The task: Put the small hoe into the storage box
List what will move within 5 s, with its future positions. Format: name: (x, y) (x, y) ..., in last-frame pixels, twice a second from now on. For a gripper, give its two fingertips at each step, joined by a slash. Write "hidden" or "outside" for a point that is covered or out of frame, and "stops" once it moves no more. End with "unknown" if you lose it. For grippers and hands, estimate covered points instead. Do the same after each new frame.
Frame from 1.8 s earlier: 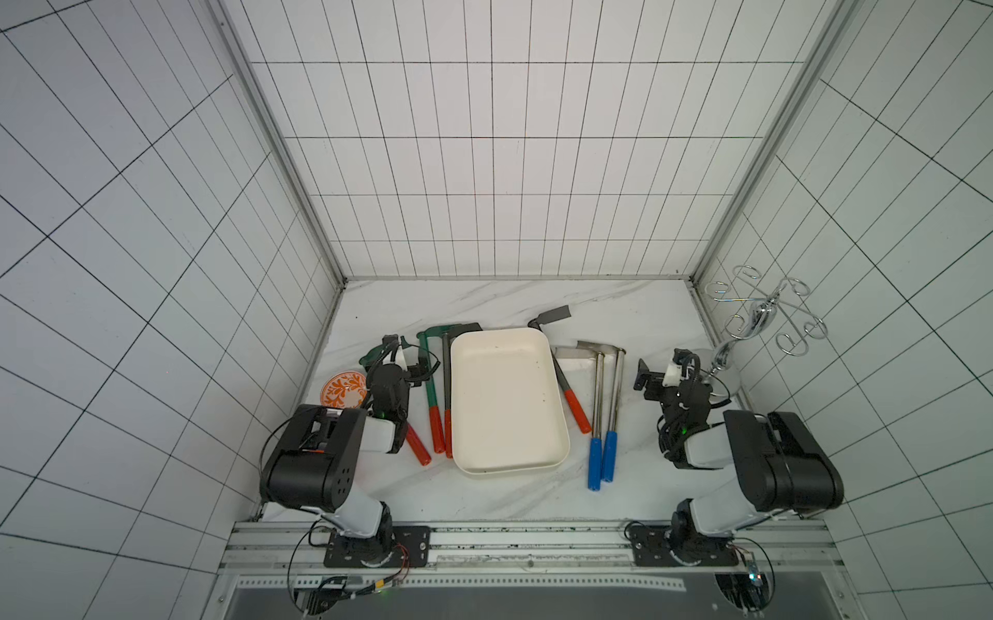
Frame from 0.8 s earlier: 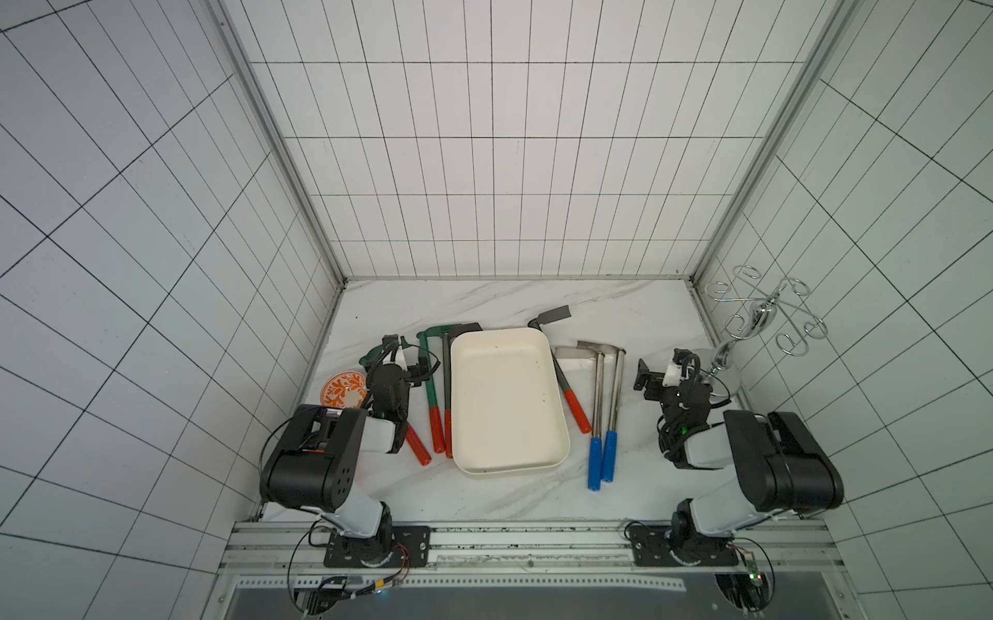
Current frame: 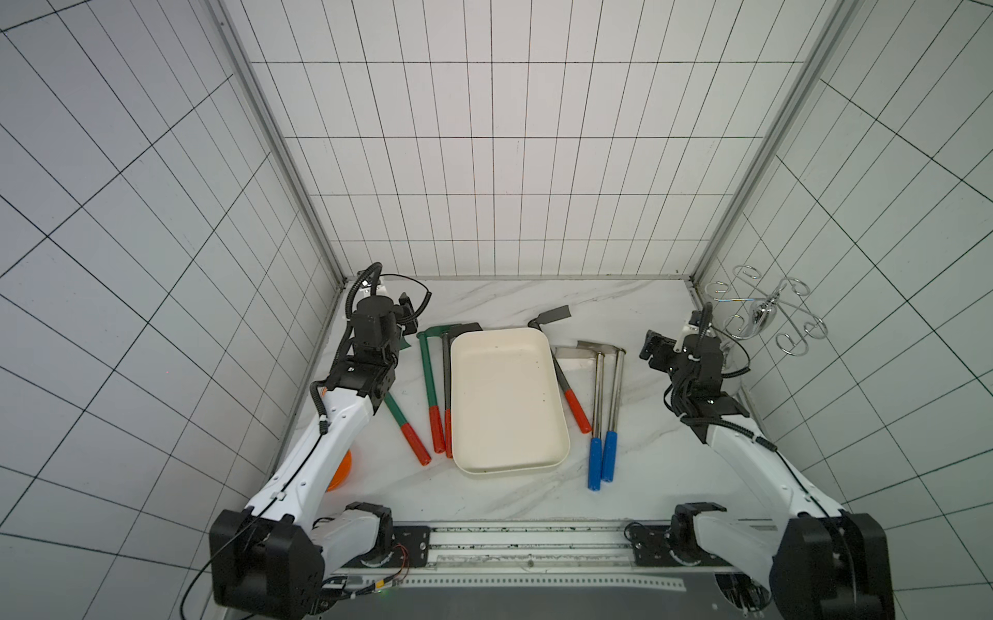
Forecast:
steel hoe with blue handle: (611, 409) (611, 409) (611, 409) (611, 409) (611, 409) (611, 409) (610, 408) (614, 409) (621, 412) (608, 398) (589, 381)
left gripper: (403, 295)/(428, 295) (397, 352)/(424, 353) (394, 366)/(419, 367) stops
right gripper: (639, 357)/(650, 332) (610, 384)/(621, 367) (610, 378)/(625, 374) (609, 383)/(626, 380) (608, 386)/(626, 386) (607, 388)/(623, 388) (609, 389)/(620, 389) (614, 390)/(623, 390) (621, 390)/(630, 390) (606, 375)/(616, 375) (587, 356)/(596, 356)

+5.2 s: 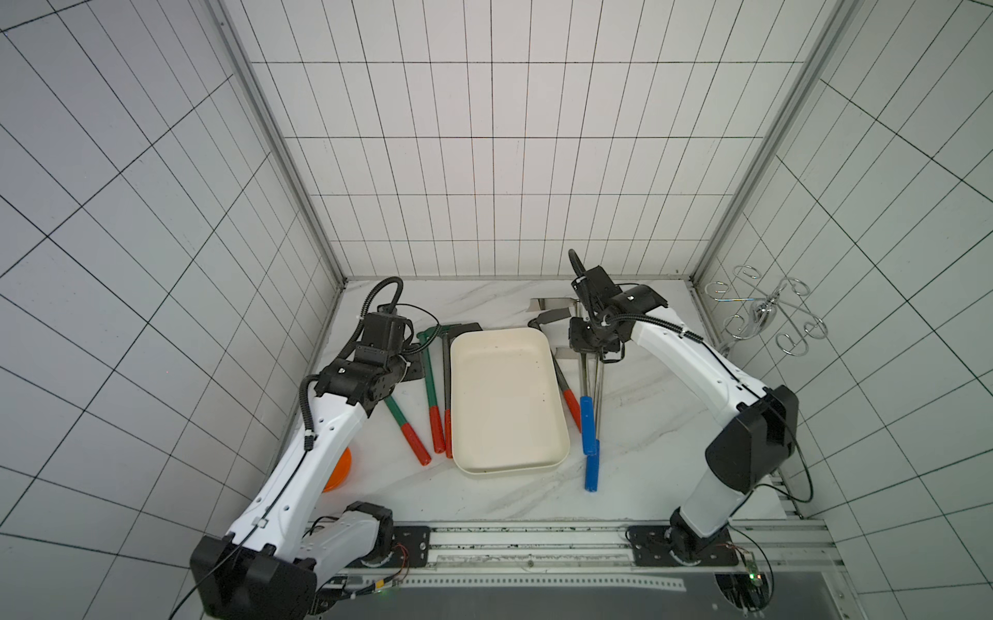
steel hoe with blue handle: (582, 374) (543, 383) (534, 374) (532, 386) (534, 388) (534, 389) (534, 392) (534, 396) stops
right gripper: (579, 349)/(588, 349) (538, 357)/(548, 357) (531, 352)/(540, 352) (529, 361)/(538, 361) (529, 363)/(538, 363) (529, 364)/(538, 364) (529, 369)/(538, 369) (529, 372)/(538, 372) stops

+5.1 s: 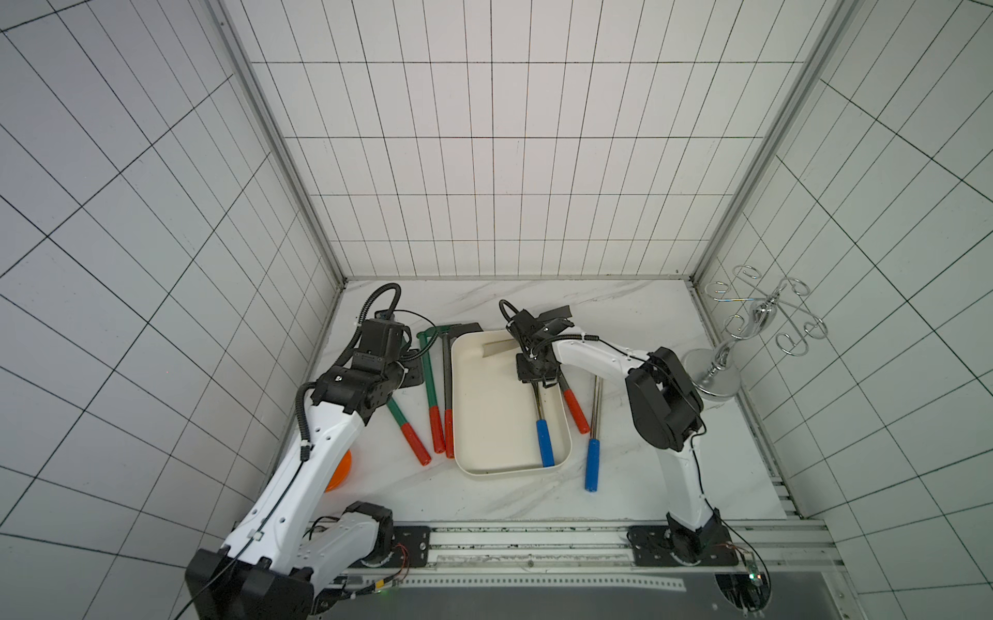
steel hoe with blue handle: (593, 417) (593, 417) (593, 417) (593, 417) (593, 417) (593, 417) (593, 417) (594, 417) (599, 417) (613, 417) (610, 408)
right gripper: (529, 380)/(541, 380) (526, 381)/(545, 380) (526, 380)/(546, 378) (545, 346)/(566, 346) (593, 361)/(613, 365) (598, 386)/(617, 388) (591, 392)/(609, 393) (593, 394)/(607, 395) (601, 393)/(610, 393) (614, 391)/(623, 391) (608, 380)/(617, 378)

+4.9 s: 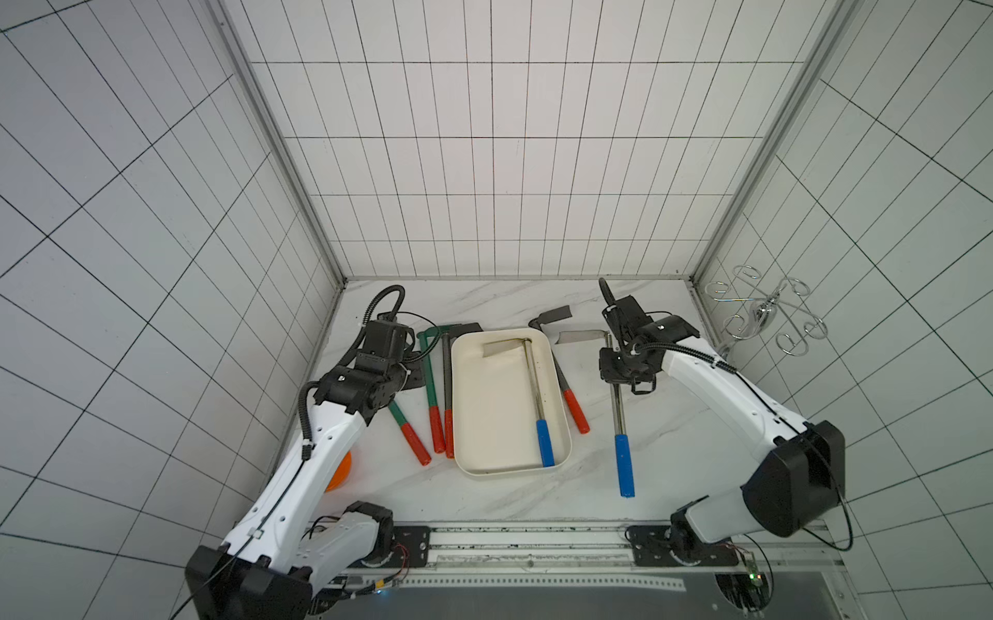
steel hoe with blue handle: (613, 411) (589, 396) (557, 392) (541, 392) (539, 393) (537, 395) stops
right gripper: (611, 383)/(621, 381) (583, 365)/(592, 363) (551, 361)/(560, 359) (537, 361)/(546, 360) (535, 361)/(544, 360) (532, 363)/(541, 362) stops

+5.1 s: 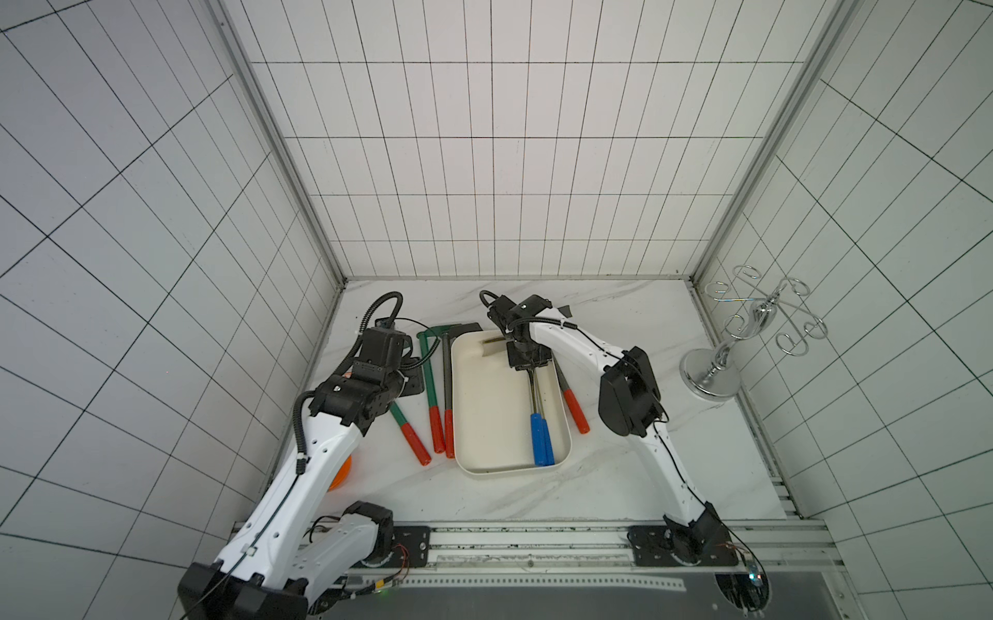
left gripper: (394, 380)/(419, 381) (394, 381)/(419, 383) (394, 381)/(419, 383) (394, 381)/(419, 383) (394, 381)/(419, 383) (394, 381)/(419, 383) (394, 381)/(419, 383) (394, 380)/(419, 382) (395, 380)/(420, 381) (403, 376)/(428, 378) (420, 367)/(444, 369)
right gripper: (527, 369)/(537, 367) (527, 369)/(537, 367) (526, 369)/(538, 367) (524, 369)/(545, 366) (524, 370)/(546, 367) (526, 363)/(548, 360) (536, 334)/(558, 331) (574, 338)/(596, 339) (595, 353)/(617, 356) (605, 368)/(626, 371) (608, 374)/(628, 377)

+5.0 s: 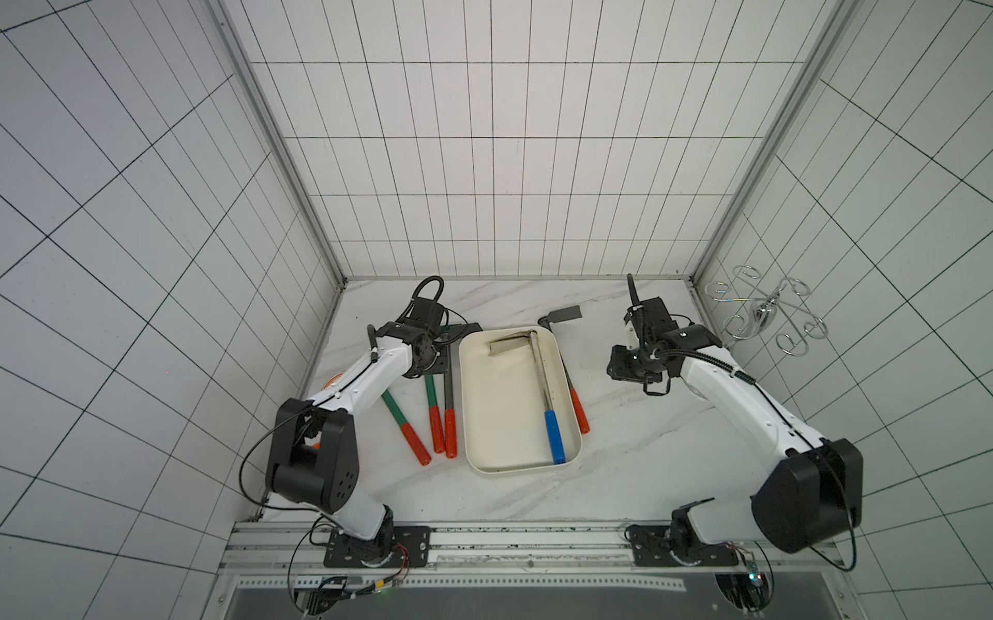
left gripper: (420, 367)/(444, 369) (431, 355)/(455, 357) (426, 350)/(449, 351) (429, 348)/(451, 350) (432, 346)/(453, 348) (433, 349)/(453, 351) (436, 351)/(454, 353) (438, 352)/(454, 353) (440, 352)/(452, 353) stops

